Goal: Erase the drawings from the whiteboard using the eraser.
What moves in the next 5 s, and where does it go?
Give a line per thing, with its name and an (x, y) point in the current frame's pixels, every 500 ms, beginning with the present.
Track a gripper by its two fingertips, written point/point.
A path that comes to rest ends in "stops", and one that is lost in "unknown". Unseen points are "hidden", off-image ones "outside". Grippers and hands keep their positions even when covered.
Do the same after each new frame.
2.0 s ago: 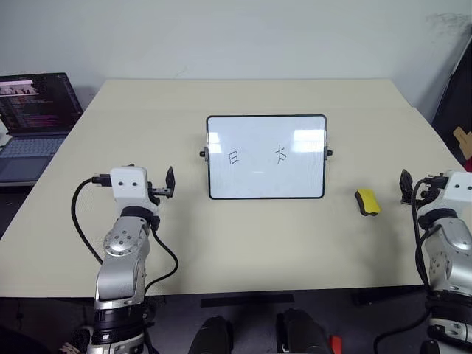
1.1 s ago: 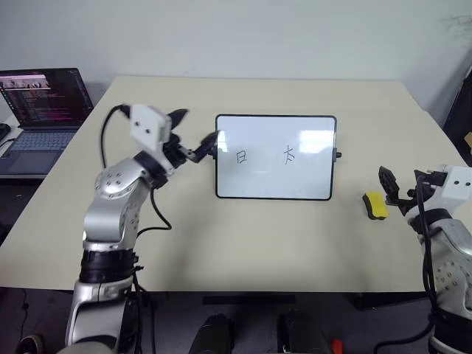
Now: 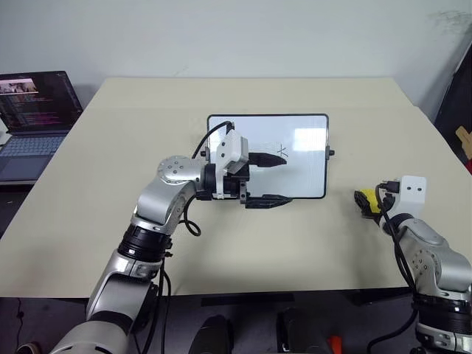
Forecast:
yellow and black eraser: (369, 202) (369, 202) (361, 205) (289, 176) (238, 149) (236, 155) (236, 167) (243, 151) (243, 161) (258, 155) (289, 178)
left gripper: (287, 162)/(293, 199) (283, 158)/(291, 194) (241, 161)/(260, 186) (187, 148)/(215, 164) (195, 153)/(220, 170) (202, 153)/(225, 172) (206, 153)/(229, 172) (206, 153)/(229, 173) (207, 154)/(230, 173) (211, 156)/(234, 175) (220, 160)/(241, 180)
right gripper: (355, 191)/(387, 189) (360, 192)/(377, 191) (350, 198)/(369, 195) (277, 174)/(291, 164) (229, 151)/(240, 138) (227, 158)/(237, 144) (228, 171)/(237, 156) (235, 155)/(244, 141) (235, 165)/(244, 151) (248, 158)/(256, 145) (272, 178)/(288, 167)

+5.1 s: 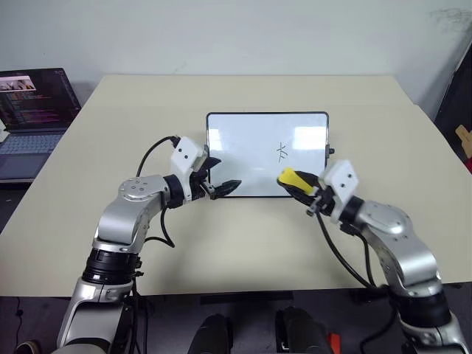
yellow and black eraser: (295, 183) (308, 180) (298, 154) (288, 147) (286, 151) (288, 155) (290, 159) (293, 160) (299, 149) (303, 153) (338, 157)
left gripper: (221, 161)/(242, 181) (229, 156)/(250, 176) (234, 150)/(255, 169) (232, 152)/(254, 170) (229, 154)/(251, 172) (226, 157)/(247, 175) (222, 159)/(243, 179) (223, 159)/(244, 177) (224, 159)/(246, 177) (226, 159)/(247, 177) (252, 163)/(270, 185)
right gripper: (277, 181)/(294, 171) (292, 177)/(309, 169) (286, 153)/(301, 143) (278, 147)/(292, 136) (276, 151)/(290, 140) (278, 156)/(291, 144) (281, 160)/(292, 148) (284, 162)/(296, 150) (291, 150)/(303, 139) (293, 152)/(308, 143) (327, 154)/(345, 147)

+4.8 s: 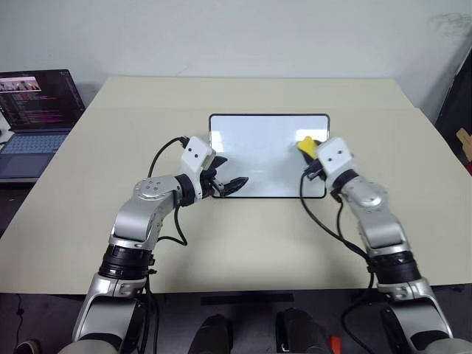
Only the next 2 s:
yellow and black eraser: (310, 150) (368, 169) (370, 195) (371, 201) hidden
left gripper: (228, 159)/(249, 178) (285, 169)/(299, 198) (325, 184)/(331, 220) (330, 184)/(335, 221) (253, 165)/(273, 190)
right gripper: (299, 149)/(315, 140) (356, 163)/(376, 160) (360, 186)/(379, 185) (359, 190)/(389, 188) (318, 187)/(350, 180)

